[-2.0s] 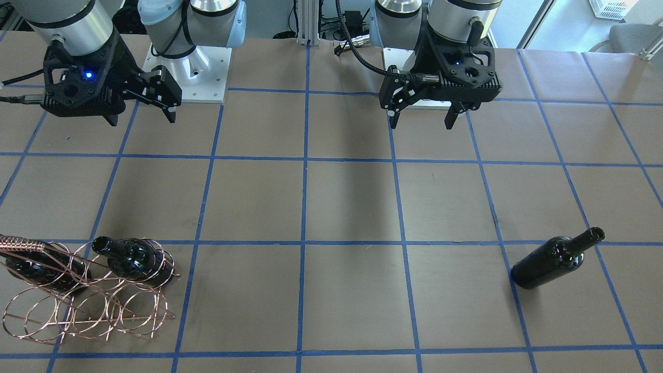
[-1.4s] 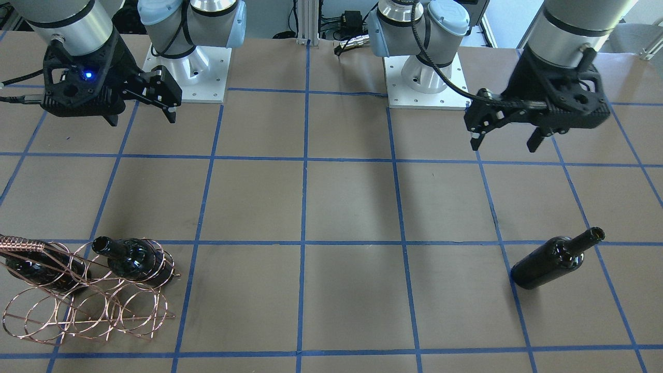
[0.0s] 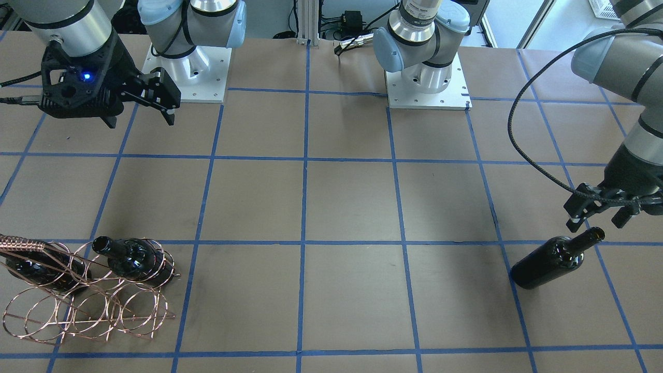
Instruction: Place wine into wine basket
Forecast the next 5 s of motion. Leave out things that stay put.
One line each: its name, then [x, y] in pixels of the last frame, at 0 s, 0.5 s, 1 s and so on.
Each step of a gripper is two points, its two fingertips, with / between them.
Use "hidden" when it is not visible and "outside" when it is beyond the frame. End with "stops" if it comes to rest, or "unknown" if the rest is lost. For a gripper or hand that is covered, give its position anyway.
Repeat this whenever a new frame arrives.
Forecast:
dark wine bottle: [552, 260] [551, 260] [550, 260] [545, 259] [500, 235] [433, 204] [373, 181] [351, 176] [330, 171] [325, 170] [321, 169]
robot's left gripper: [614, 225]/[571, 229] [607, 237]/[568, 240] [588, 245]/[570, 245] [586, 245]/[570, 245] [538, 221]/[522, 222] [450, 185]/[434, 187] [383, 158]/[368, 161] [352, 146]/[339, 151] [340, 145]/[328, 151] [333, 145]/[321, 152] [331, 148]/[320, 154]
robot's right gripper: [170, 123]/[116, 125] [171, 123]/[117, 125] [172, 123]/[118, 126] [172, 123]/[118, 126] [171, 126]/[117, 128] [165, 131]/[109, 133] [165, 134]/[109, 135] [159, 139]/[103, 139] stops

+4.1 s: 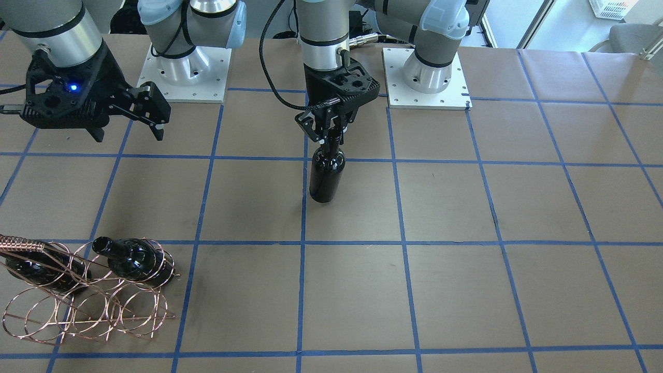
robot's left gripper: [339, 145]/[327, 151] [333, 146]/[321, 152] [332, 148]/[320, 155] [342, 136]/[308, 154] [385, 138]/[343, 156] [435, 147]/[389, 159] [468, 142]/[417, 144] [477, 139]/[426, 135] [474, 136]/[425, 131] [471, 137]/[423, 133] [468, 137]/[421, 134]
robot's right gripper: [159, 138]/[103, 138] [158, 138]/[102, 139] [157, 139]/[101, 140] [157, 140]/[101, 140] [155, 141]/[99, 141] [192, 149]/[136, 150] [280, 137]/[230, 138] [325, 131]/[280, 131] [338, 138]/[295, 137] [334, 145]/[296, 144] [335, 145]/[301, 145]

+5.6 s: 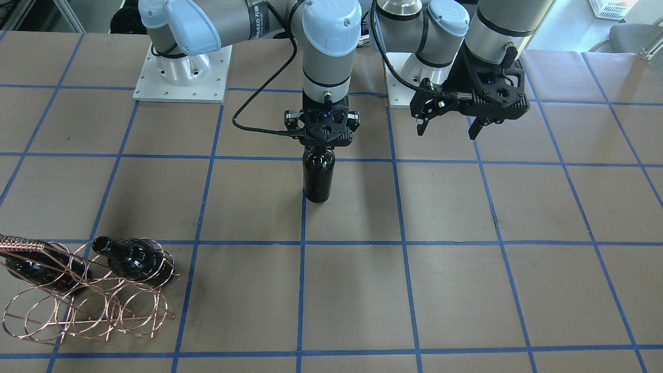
dark wine bottle: [319, 169] [311, 167] [303, 165] [225, 147] [136, 138] [66, 153] [47, 175] [51, 200] [56, 226] [61, 238] [67, 241]
robot's right gripper: [331, 147]/[306, 146] [327, 146]/[313, 146] [320, 143]/[305, 144] [242, 114]/[223, 115] [121, 92]/[98, 94] [37, 103]/[11, 106] [23, 144]/outside [23, 175]/outside [30, 196]/[4, 201] [41, 206]/[17, 212] [48, 208]/[25, 214]

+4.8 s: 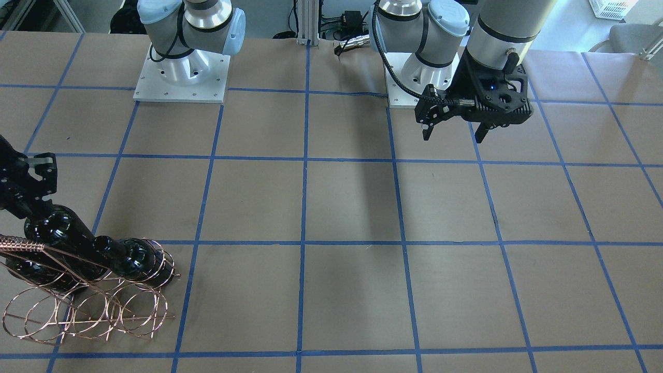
dark wine bottle: [64, 239] [70, 242] [76, 245] [82, 247] [85, 248] [87, 249] [91, 249] [95, 250] stops
robot's right gripper: [44, 206]/[21, 213] [51, 209]/[28, 216] [56, 214]/[34, 221] [61, 219]/[39, 227] [62, 224]/[41, 231] [64, 226]/[44, 234] [72, 228]/[52, 235] [75, 228]/[55, 236] [76, 218]/[38, 231] [79, 157]/[14, 170] [126, 124]/[63, 125]

